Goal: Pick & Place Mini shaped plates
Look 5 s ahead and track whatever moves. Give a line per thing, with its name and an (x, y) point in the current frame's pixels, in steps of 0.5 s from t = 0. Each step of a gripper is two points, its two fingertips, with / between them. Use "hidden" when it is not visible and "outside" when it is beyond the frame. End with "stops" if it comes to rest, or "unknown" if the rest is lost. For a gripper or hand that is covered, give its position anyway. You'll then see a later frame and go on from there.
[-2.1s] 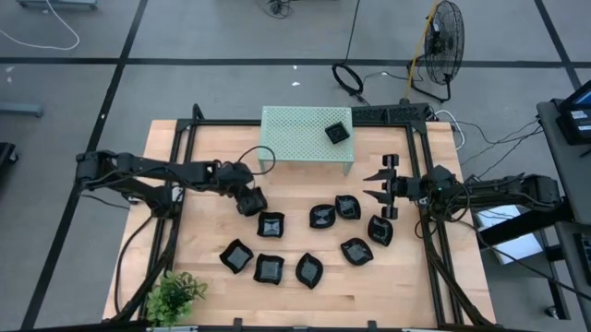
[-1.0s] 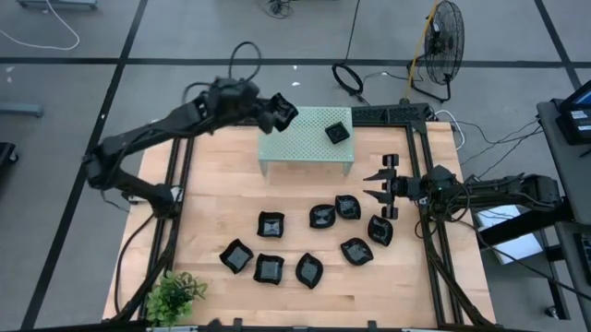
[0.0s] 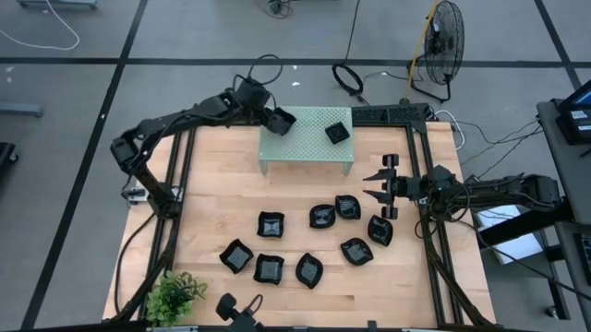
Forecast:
black square plate: (271, 224) (271, 224) (271, 224) (271, 224) (271, 224) (279, 224) (279, 224) (277, 224) (270, 225) (262, 223) (260, 218)
robot's left gripper: (271, 115)/(273, 116) (267, 111)/(270, 114) (261, 156)/(266, 163) (250, 204)/(257, 210) (252, 213)/(259, 218) (255, 220)/(262, 225) (264, 220)/(271, 224) (263, 218)/(270, 223) (262, 219)/(269, 224) (250, 213)/(257, 218) (248, 206)/(254, 211)

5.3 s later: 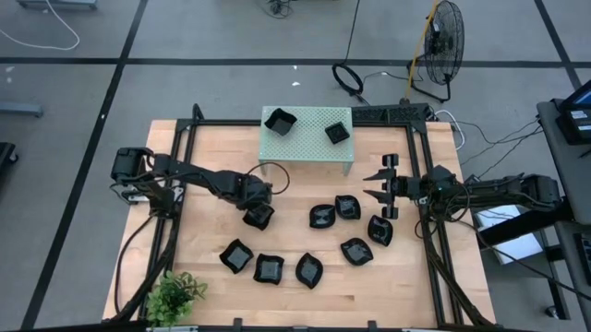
black square plate: (259, 215) (258, 215) (257, 217) (263, 198) (269, 163) (271, 115) (279, 102) (282, 114) (282, 120) stops
robot's left gripper: (247, 203)/(254, 208) (245, 208)/(252, 214) (246, 210)/(251, 214) (253, 202)/(253, 202) (268, 150)/(268, 150) (262, 105)/(263, 105) (271, 95)/(271, 95) (270, 109)/(270, 109) (268, 112)/(269, 112) (270, 118)/(271, 119) (240, 165)/(242, 167)

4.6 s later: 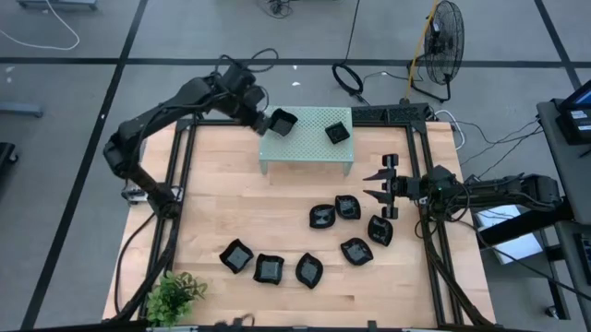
black square plate: (236, 256) (236, 256) (236, 256) (236, 256) (235, 256) (235, 256) (235, 249) (233, 231) stops
robot's left gripper: (267, 126)/(268, 127) (237, 177)/(239, 179) (220, 221)/(223, 224) (221, 234)/(228, 244) (222, 242)/(228, 251) (228, 245)/(232, 253) (228, 230)/(234, 238) (223, 214)/(229, 220) (222, 220)/(228, 227) stops

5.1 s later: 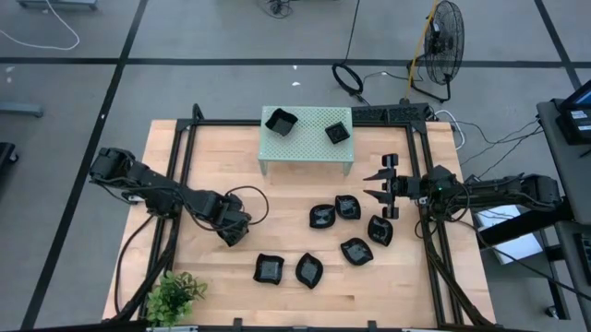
black square plate: (233, 231) (234, 229) (252, 179) (271, 130) (279, 112) (281, 119) stops
black square plate: (269, 269) (269, 269) (269, 269) (269, 269) (269, 269) (269, 269) (269, 269) (269, 269) (269, 269) (265, 269) (256, 258)
robot's left gripper: (222, 220)/(228, 226) (226, 221)/(226, 221) (251, 190)/(251, 190) (269, 117)/(269, 117) (268, 108)/(268, 108) (270, 112)/(271, 112) (281, 143)/(284, 148) (261, 219)/(263, 230) (259, 247)/(261, 257) (260, 252)/(261, 262) (253, 247)/(256, 256)

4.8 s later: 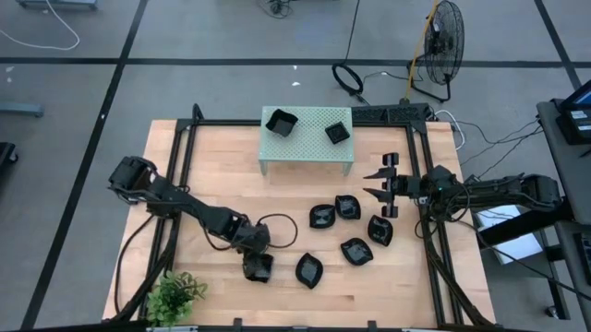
black square plate: (259, 267) (251, 244) (247, 227) (246, 224) (246, 224) (246, 224) (246, 226) (268, 182) (283, 143) (282, 126) (282, 121)
robot's left gripper: (257, 251)/(259, 261) (243, 230)/(246, 240) (236, 210)/(243, 217) (234, 212)/(241, 219) (234, 212)/(241, 219) (235, 213)/(240, 218) (239, 214)/(240, 214) (263, 177)/(263, 178) (266, 114)/(266, 115) (269, 108)/(270, 108) (272, 110)/(272, 110)

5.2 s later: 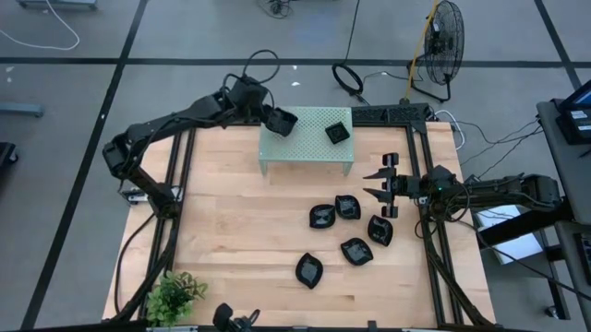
black leaf-shaped plate: (380, 231) (380, 231) (380, 231) (380, 231) (380, 231) (380, 231) (380, 230) (373, 226) (347, 206) (321, 180) (308, 148)
robot's left gripper: (271, 110)/(274, 111) (271, 124)/(277, 131) (256, 162)/(260, 170) (259, 191)/(257, 202) (259, 189)/(257, 201) (259, 192)/(257, 203) stops
robot's right gripper: (364, 187)/(364, 178) (364, 187)/(364, 178) (357, 208)/(356, 199) (364, 220)/(369, 216) (387, 225)/(394, 223) (389, 228)/(396, 226) (392, 228)/(397, 226) (385, 221)/(385, 221) (362, 207)/(362, 207) (330, 170)/(330, 170) (316, 139)/(316, 139)

